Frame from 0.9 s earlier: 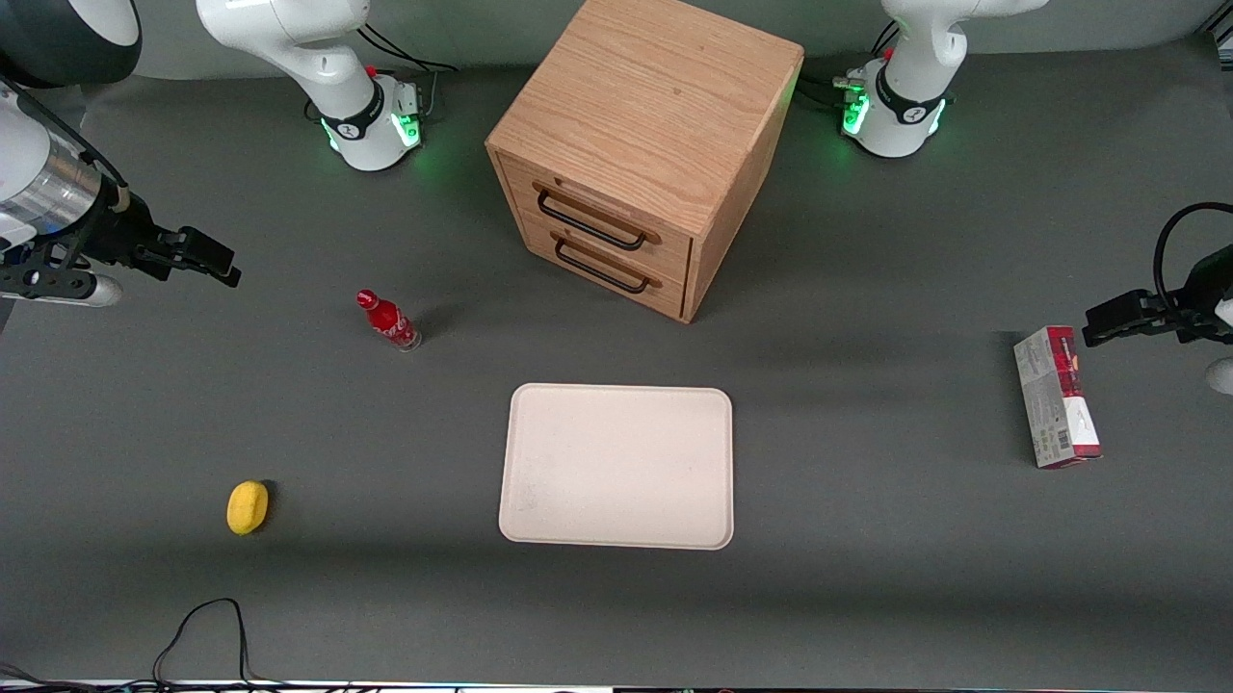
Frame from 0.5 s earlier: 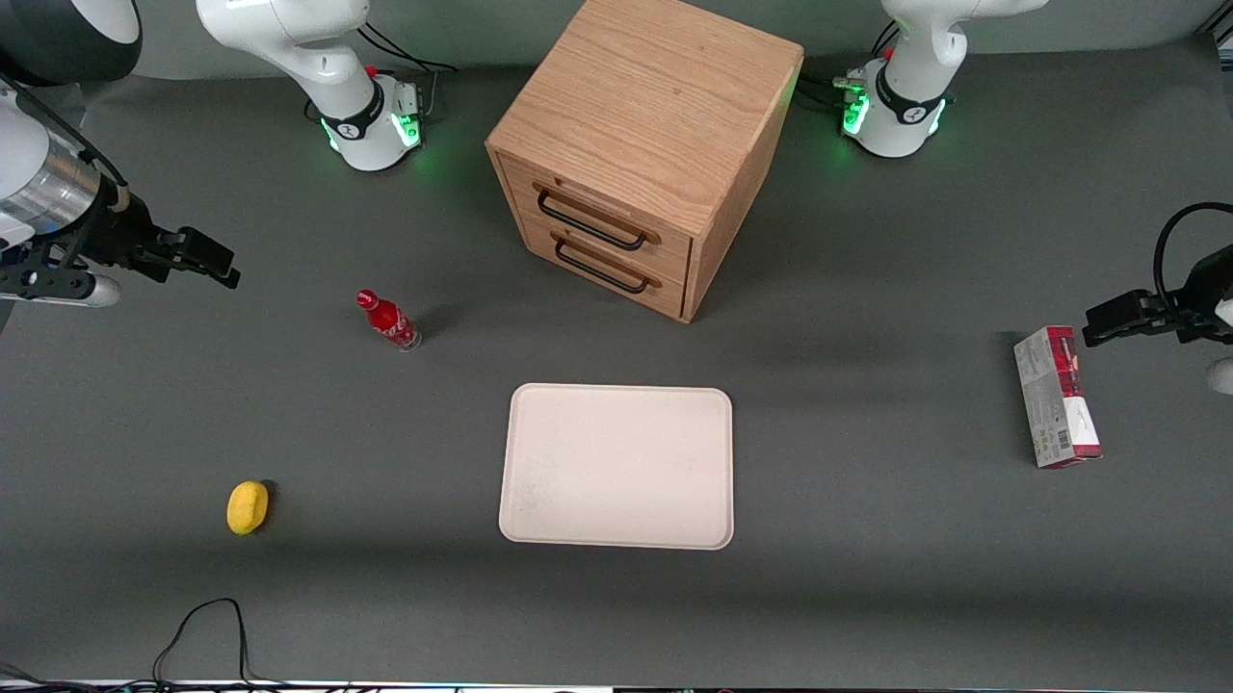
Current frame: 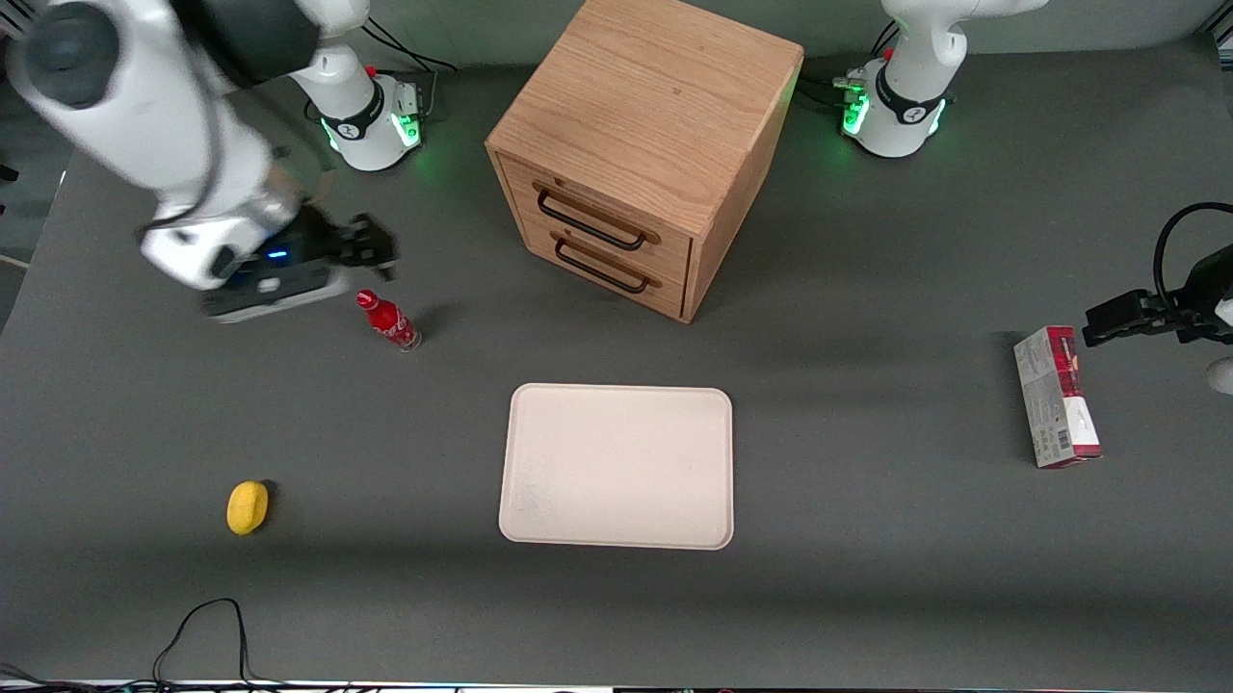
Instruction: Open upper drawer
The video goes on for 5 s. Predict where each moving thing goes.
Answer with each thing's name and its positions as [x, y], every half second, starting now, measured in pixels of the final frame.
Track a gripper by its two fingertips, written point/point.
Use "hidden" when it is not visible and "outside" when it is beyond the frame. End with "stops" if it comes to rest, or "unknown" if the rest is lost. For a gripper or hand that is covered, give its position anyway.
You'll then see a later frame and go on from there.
wooden upper drawer with black handle: [628, 158] [628, 158] [628, 158] [628, 158] [628, 158] [607, 196] [576, 248] [560, 274] [553, 285] stops
left gripper: [393, 270]/[393, 244] [580, 162]/[555, 137] [595, 187]/[576, 167] [593, 208]/[574, 193] [597, 218]/[584, 206] [569, 258]/[557, 246] [520, 314]/[509, 302] [503, 349]/[490, 337] [461, 355]/[443, 337] [401, 341]/[376, 310] [320, 302]/[315, 271]

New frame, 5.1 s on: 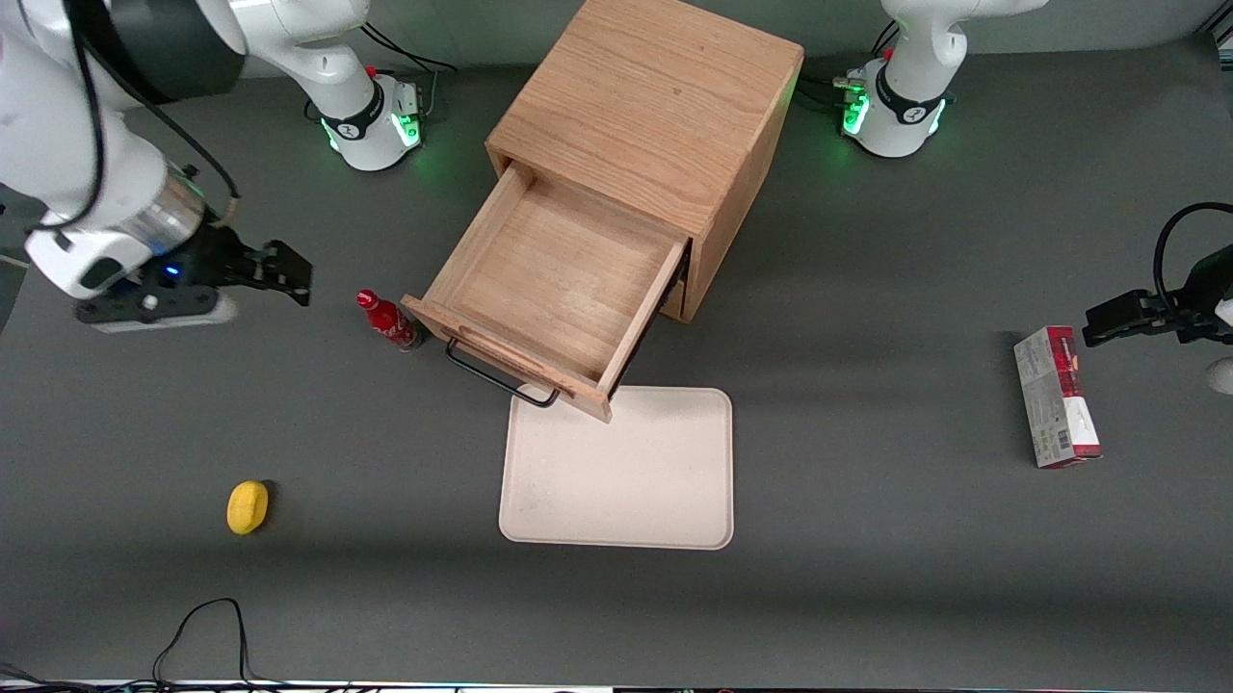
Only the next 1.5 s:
left gripper: [308, 296]/[306, 266] [260, 250]/[256, 221] [245, 250]/[241, 223] [231, 242]/[226, 215]

